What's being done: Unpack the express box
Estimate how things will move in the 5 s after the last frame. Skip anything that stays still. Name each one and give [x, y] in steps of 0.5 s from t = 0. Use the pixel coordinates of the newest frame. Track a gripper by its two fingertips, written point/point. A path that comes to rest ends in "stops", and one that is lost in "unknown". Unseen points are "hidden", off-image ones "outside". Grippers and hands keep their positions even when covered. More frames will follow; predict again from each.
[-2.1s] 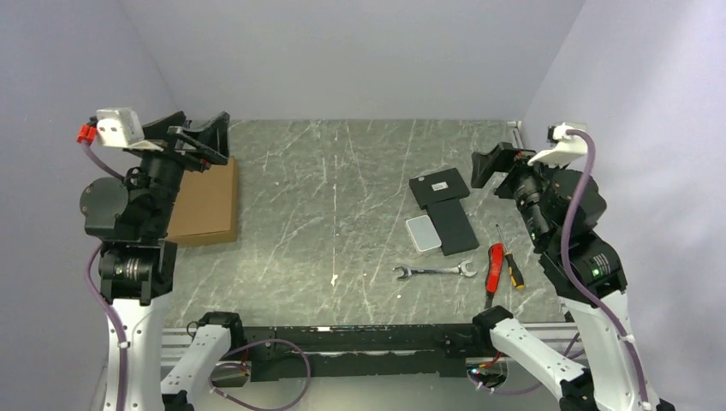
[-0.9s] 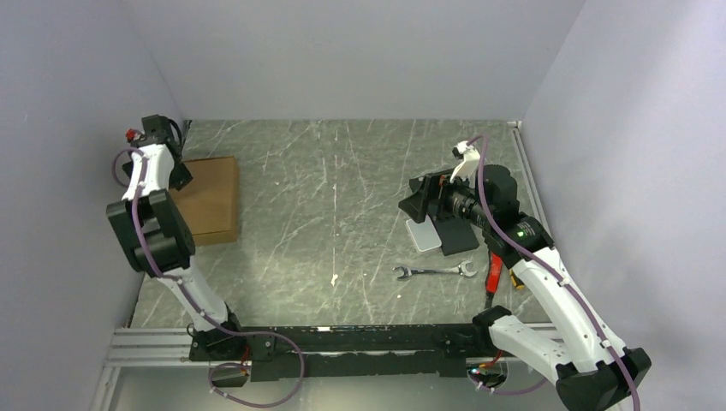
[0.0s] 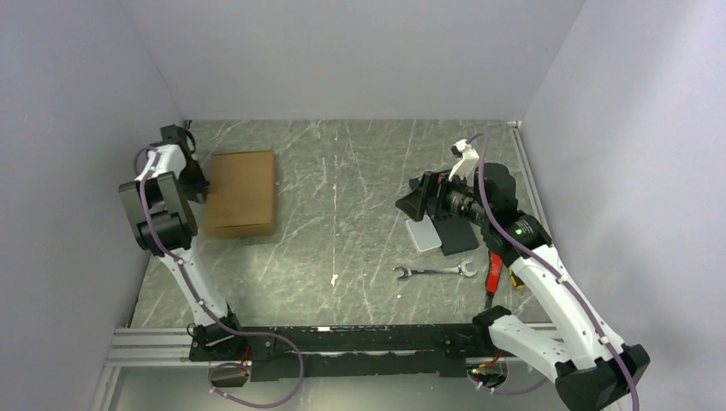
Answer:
brown cardboard box: [240, 194] [325, 185] [326, 185] [325, 186] [327, 187] [337, 187] [346, 186] [361, 191] stops
robot's left gripper: [202, 201]/[206, 200] [274, 199]/[288, 189] [286, 205]/[297, 189] [307, 215]/[317, 203] [299, 215]/[313, 203] [297, 218]/[312, 209] [308, 207]/[324, 199] [347, 194]/[361, 188] [353, 196]/[371, 190] [306, 158]/[323, 149] [329, 182]/[339, 168]
robot's right gripper: [398, 201]/[424, 197] [374, 203]/[401, 202] [363, 184]/[387, 186] [355, 189]/[366, 191] [353, 199]/[360, 200] [350, 211]/[357, 213] [354, 214]/[363, 217] [348, 229]/[360, 232] [366, 228]/[384, 232] [378, 211]/[402, 217] [368, 183]/[388, 191]

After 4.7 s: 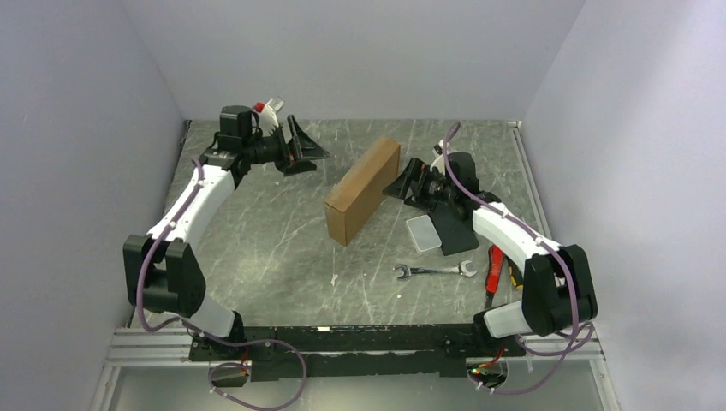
brown cardboard box: [363, 191] [364, 192] [348, 198] [335, 203] [335, 204] [335, 204] [335, 205] [321, 219] [325, 231] stops
robot's left gripper: [316, 166]/[329, 154] [339, 198]/[349, 186] [327, 216]/[340, 205] [314, 218]/[332, 209] [281, 184]/[308, 179] [280, 198]/[306, 192] [271, 200]/[299, 195] [267, 195]/[296, 190] [273, 195]/[302, 191] [273, 192]/[302, 193] [276, 204]/[305, 206]
robot's right gripper: [383, 191]/[404, 201] [352, 190]/[372, 196] [330, 206]/[350, 208] [339, 209]/[363, 206] [338, 217]/[367, 206] [330, 221]/[361, 206] [339, 215]/[362, 209] [339, 227]/[352, 231] [341, 235]/[369, 234] [424, 204]/[454, 215] [497, 243]/[512, 275]

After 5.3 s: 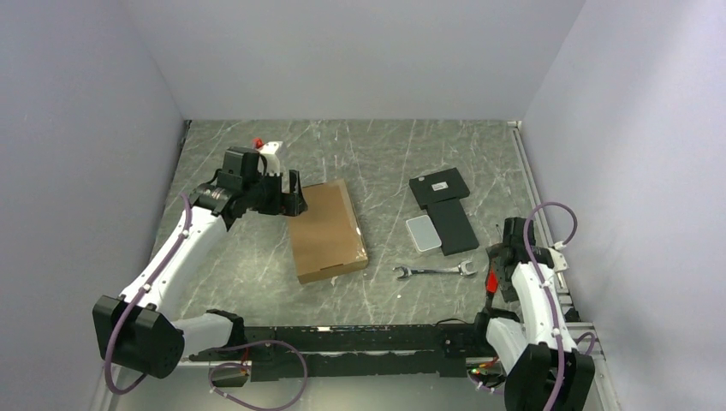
red utility knife: [493, 274] [493, 274] [490, 274] [487, 269] [486, 266] [485, 263] [479, 257] [441, 230] [364, 218] [347, 207] [346, 209]
robot's left gripper: [279, 204]/[307, 206] [285, 206]/[313, 211] [284, 206]/[312, 211] [284, 206]/[312, 211] [285, 206]/[312, 211] [285, 207]/[312, 212] [287, 208]/[313, 212] [281, 201]/[302, 198] [313, 199]/[318, 197] [338, 213]/[341, 216] [346, 216]/[347, 223]
robot's right gripper: [497, 262]/[509, 294] [489, 245]/[507, 274] [484, 249]/[501, 272] [488, 257]/[496, 268] [483, 251]/[496, 271] [486, 255]/[494, 266] [490, 252]/[497, 262] [431, 218]/[440, 222] [347, 213]/[354, 210] [342, 203]/[348, 200] [342, 203]/[346, 201]

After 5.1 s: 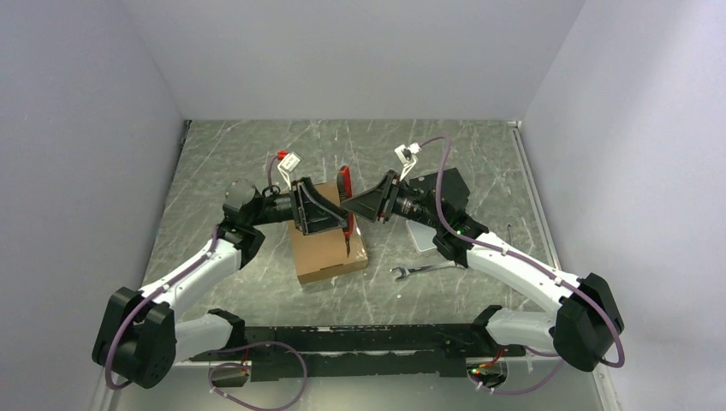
red utility knife: [346, 209] [339, 209] [330, 202] [310, 194] [292, 199] [296, 205] [301, 211] [309, 217] [324, 216] [342, 217] [363, 222]
robot's left gripper: [347, 214]/[347, 222] [351, 214]/[350, 220] [340, 209]/[343, 214] [310, 199]/[318, 204] [290, 204]/[300, 209] [295, 210]/[304, 214] [300, 217]/[309, 221] [295, 221]/[311, 229] [279, 201]/[305, 211] [280, 204]/[306, 214] [293, 197]/[316, 209]
robot's right gripper: [341, 203]/[345, 201] [334, 204]/[338, 201] [326, 199]/[330, 195] [321, 193]/[340, 191] [331, 178]/[356, 188] [312, 176]/[333, 186] [294, 185]/[306, 189] [303, 196]/[307, 198] [328, 184]/[333, 186] [338, 188]/[343, 189] [358, 195]/[363, 195]

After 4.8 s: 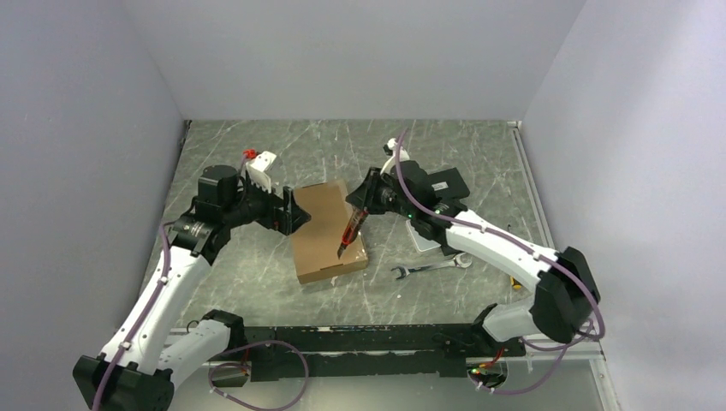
red utility knife: [355, 225] [379, 216] [373, 217] [368, 219] [362, 220] [361, 214] [359, 211] [358, 217] [362, 222] stops
robot's left gripper: [285, 202]/[310, 215] [307, 162]/[326, 176] [314, 178]/[330, 193] [318, 182]/[333, 196] [330, 193]/[341, 204] [350, 211]/[352, 223] [358, 218]/[356, 222] [355, 224]/[355, 225] [356, 234]/[356, 235] stops
robot's right gripper: [348, 197]/[353, 197] [374, 187]/[379, 187] [353, 187]/[357, 186] [348, 182]/[352, 182] [354, 189]/[359, 189] [360, 178]/[364, 178] [355, 177]/[358, 176] [370, 186]/[394, 187] [369, 211]/[387, 203] [354, 211]/[363, 207] [353, 209]/[362, 208]

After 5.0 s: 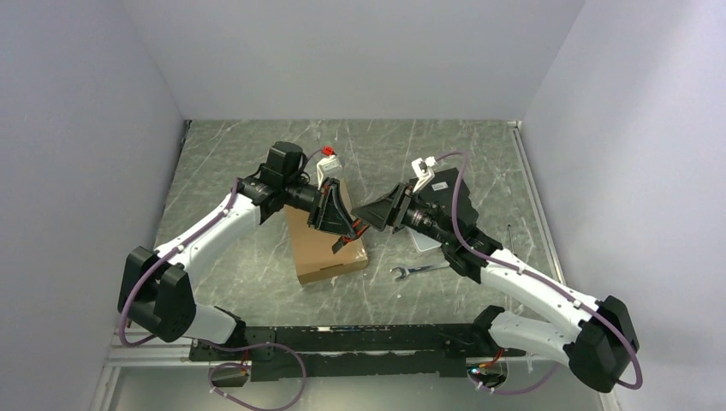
red utility knife: [362, 227] [364, 229] [378, 229] [401, 227] [387, 213] [368, 187] [350, 162] [348, 162] stops
robot's left gripper: [357, 233]/[356, 234] [356, 235]/[355, 236] [351, 222]/[354, 232] [318, 233]/[331, 246] [268, 227]/[299, 232] [278, 216]/[309, 218] [274, 194]/[293, 184] [309, 172]/[309, 172] [322, 176]/[322, 176] [321, 182]/[321, 182] [321, 182]/[321, 182]
robot's right gripper: [352, 209]/[362, 208] [352, 208]/[354, 208] [379, 209]/[384, 209] [399, 207]/[405, 206] [384, 192]/[390, 191] [364, 163]/[370, 163] [347, 144]/[353, 144] stops

